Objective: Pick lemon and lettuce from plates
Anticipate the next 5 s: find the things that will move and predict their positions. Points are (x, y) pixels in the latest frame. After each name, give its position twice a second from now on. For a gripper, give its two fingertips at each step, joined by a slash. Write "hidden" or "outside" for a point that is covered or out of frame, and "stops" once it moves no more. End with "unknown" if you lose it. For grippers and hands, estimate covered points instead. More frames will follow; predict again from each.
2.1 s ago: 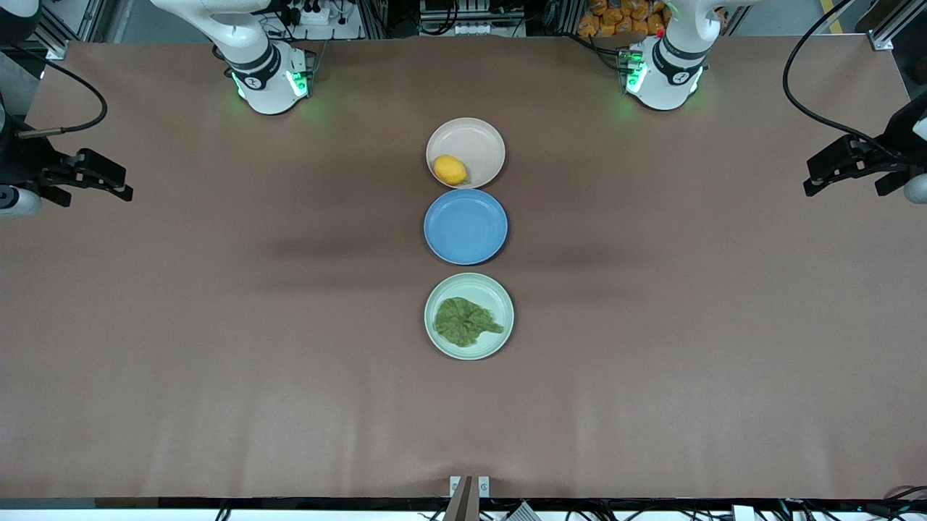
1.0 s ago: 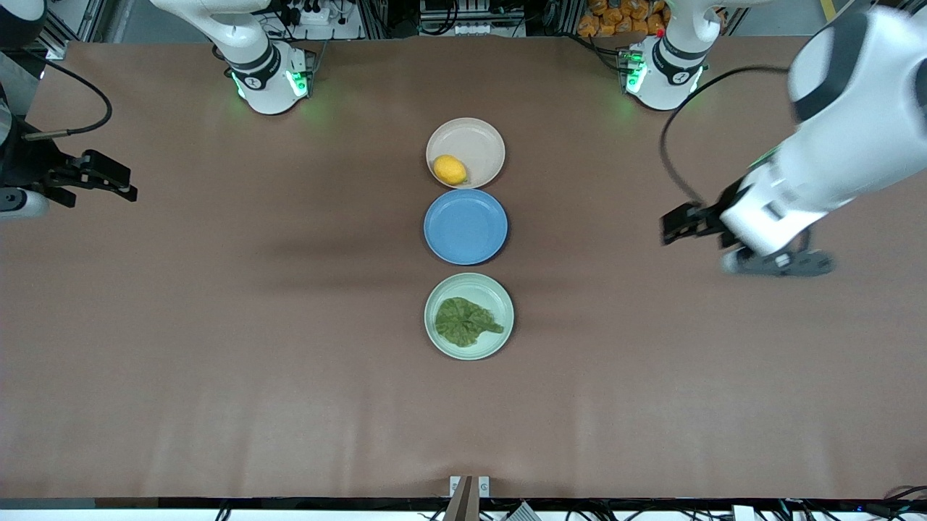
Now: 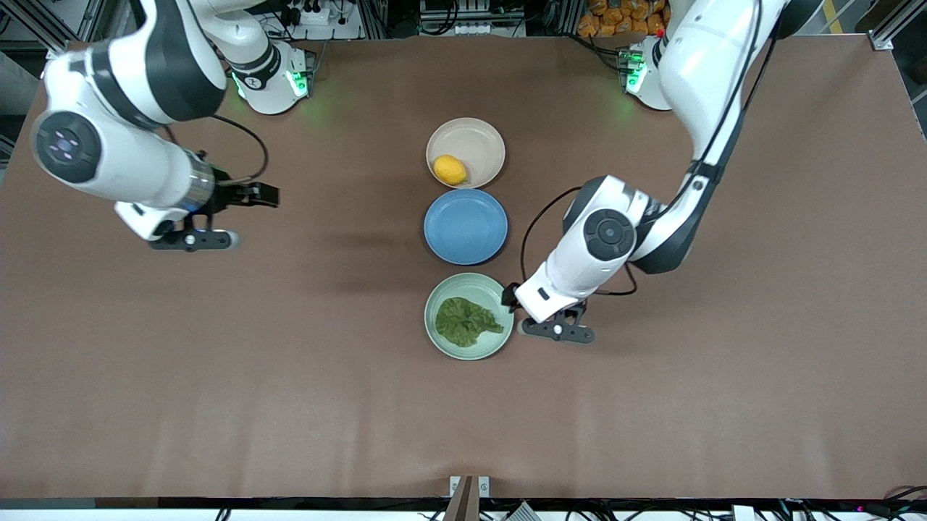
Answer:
green lettuce leaf: (466, 321) (466, 321) (466, 321) (467, 321) (467, 321) (469, 321) (481, 325) (524, 336) (615, 326) (664, 318) (670, 321)
robot's left gripper: (512, 308)/(554, 315) (469, 302)/(507, 313) (467, 308)/(503, 318) (467, 310)/(500, 319) (469, 312)/(501, 319) (478, 317)/(492, 320) (484, 324)/(485, 324) (524, 325)/(525, 326) (635, 323)/(636, 324) (678, 312)/(680, 312) (676, 317)/(685, 317)
robot's right gripper: (226, 203)/(272, 202) (280, 184)/(324, 184) (331, 169)/(373, 173) (349, 165)/(390, 170) (370, 159)/(409, 166) (397, 154)/(436, 157) (423, 150)/(461, 149) (431, 160)/(468, 157) (432, 163)/(467, 159) stops

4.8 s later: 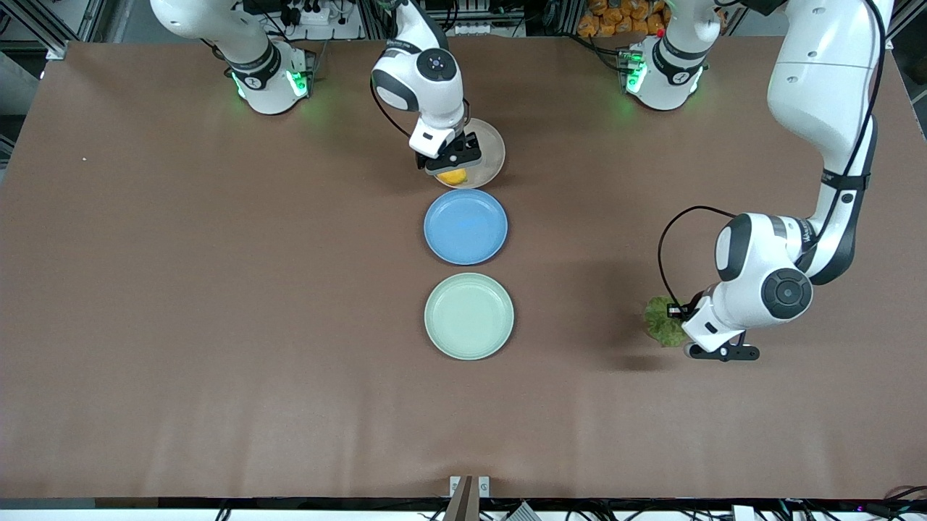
yellow lemon: (452, 172) (455, 173) (451, 170) (425, 167) (391, 181) (323, 218) (252, 255) (207, 287) (207, 313) (214, 327) (219, 324)
robot's left gripper: (681, 316)/(683, 316) (678, 323)/(706, 323) (725, 306)/(775, 305) (770, 246)/(831, 244) (795, 207)/(860, 204) (805, 208)/(869, 204) (795, 208)/(856, 202) (797, 192)/(858, 185) (802, 191)/(865, 184) (802, 189)/(864, 183) (794, 182)/(855, 176)
robot's right gripper: (433, 171)/(466, 163) (438, 169)/(463, 163) (437, 166)/(462, 160) (409, 159)/(439, 156) (374, 172)/(405, 171) (319, 209)/(353, 205) (238, 251)/(272, 243) (186, 285)/(217, 273) (189, 313)/(217, 302) (193, 325)/(225, 314) (185, 299)/(222, 286)

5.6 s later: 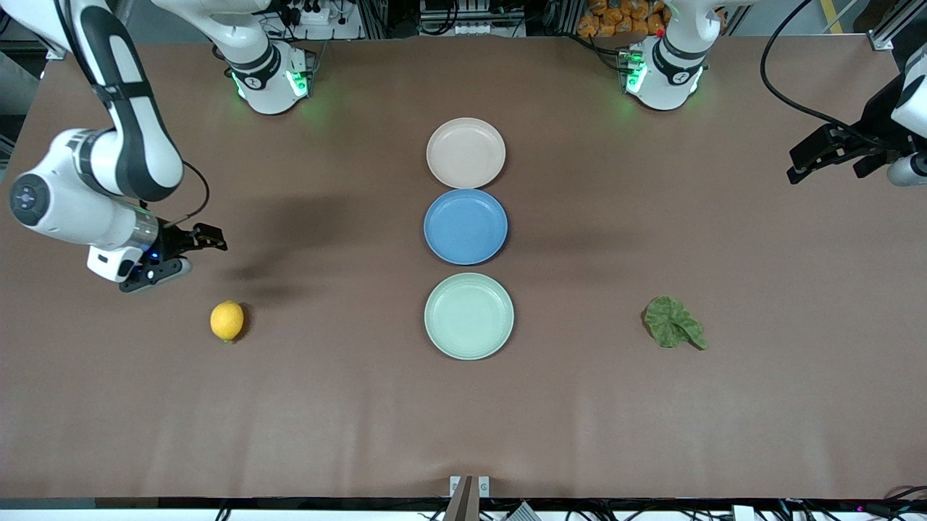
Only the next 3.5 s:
robot's right gripper: (187, 262)/(223, 247) (157, 252)/(196, 241) (124, 231)/(169, 221) (106, 221)/(154, 214) (67, 204)/(119, 202) (50, 180)/(104, 182) (44, 176)/(103, 178) (42, 180)/(102, 180)

